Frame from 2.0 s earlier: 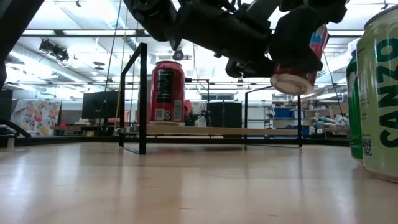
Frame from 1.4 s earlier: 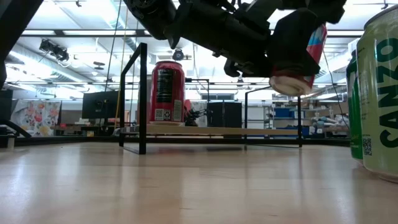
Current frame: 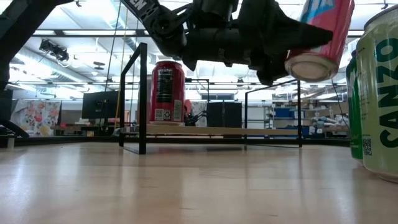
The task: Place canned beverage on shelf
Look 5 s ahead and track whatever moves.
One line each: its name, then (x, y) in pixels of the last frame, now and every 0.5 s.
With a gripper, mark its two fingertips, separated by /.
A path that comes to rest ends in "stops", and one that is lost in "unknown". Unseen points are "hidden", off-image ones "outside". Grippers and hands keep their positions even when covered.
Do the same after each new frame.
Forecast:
pink and blue beverage can: (322, 30) (321, 30) (323, 31) (326, 36) (327, 32) (308, 36) (275, 52) (249, 67) (222, 78) (216, 93) (217, 96)
robot's left gripper: (323, 58)/(328, 35) (322, 57)/(328, 34) (322, 58)/(328, 34) (319, 60)/(330, 33) (290, 44)/(304, 23) (234, 41)/(246, 41) (212, 32)/(217, 35) (188, 28)/(190, 25) (164, 9)/outside (150, 11)/outside (150, 11)/outside
robot's right gripper: outside/(304, 20) (337, 2)/(302, 28) (334, 21)/(300, 40) (339, 26)/(306, 46) (337, 17)/(306, 37) (319, 27)/(294, 42) (278, 47)/(259, 56) (251, 63)/(240, 70) (222, 75)/(216, 79) (212, 86)/(213, 92) (212, 89)/(215, 95)

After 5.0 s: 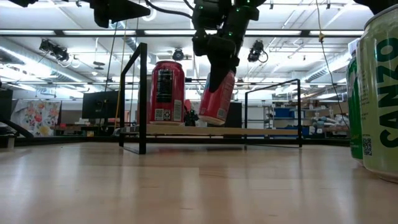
pink and blue beverage can: (217, 96) (217, 97) (217, 98) (217, 99) (217, 99) (217, 99) (217, 99) (212, 98) (206, 98) stops
robot's right gripper: (212, 89)/(215, 95) (214, 88)/(217, 95) (213, 96)/(214, 101) (211, 96)/(213, 102) (197, 66)/(201, 75) (233, 38)/(228, 49) (242, 86)/(240, 90) (230, 91)/(232, 101) (227, 88)/(227, 98) (232, 93)/(232, 101) (223, 85)/(217, 92)

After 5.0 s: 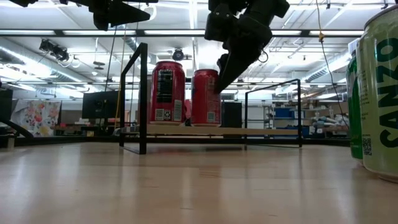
pink and blue beverage can: (206, 98) (203, 99) (200, 99) (197, 100) (195, 101) (194, 102) (190, 102) stops
robot's right gripper: (223, 85)/(217, 92) (211, 80)/(206, 86) (219, 92)/(211, 94) (209, 95)/(203, 93) (215, 100)/(208, 97) (208, 97)/(204, 94) (204, 96)/(204, 93) (203, 79)/(204, 76) (190, 78)/(192, 76) (192, 81)/(196, 79) (192, 80)/(196, 79)

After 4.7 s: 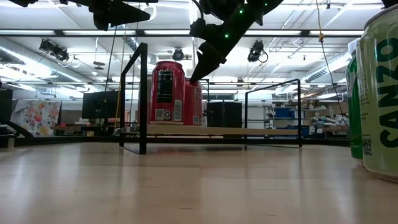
robot's right gripper: (192, 81)/(196, 79) (192, 74)/(195, 76) (195, 72)/(198, 80) (197, 79)/(199, 88) (203, 87)/(205, 93) (190, 59)/(192, 66) (177, 66)/(180, 70) (184, 75)/(187, 78) (189, 80)/(192, 83) (194, 77)/(196, 80) (218, 54)/(216, 62)

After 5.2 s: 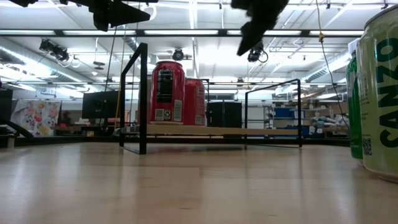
robot's right gripper: (245, 45)/(239, 54) (295, 26)/(280, 41) (344, 38)/(318, 52) (375, 39)/(338, 55) outside/(353, 56) outside/(362, 57) outside/(362, 57) outside/(362, 54) outside/(361, 69) outside/(355, 85) outside/(377, 82)

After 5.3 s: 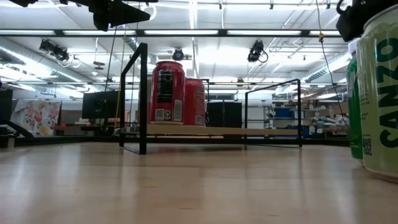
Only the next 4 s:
pink and blue beverage can: hidden hidden hidden hidden hidden hidden (327, 100) (272, 77) (244, 79)
robot's left gripper: (150, 16)/outside (151, 19)/(160, 4) (151, 19)/(160, 4) (151, 19)/(160, 4) (152, 19)/(160, 3) (156, 14)/outside (163, 5)/outside (166, 10)/outside (166, 7)/outside
robot's right gripper: outside outside outside outside outside outside/(388, 129) (319, 88)/(313, 95) (259, 57)/(258, 66) (241, 66)/(240, 74)

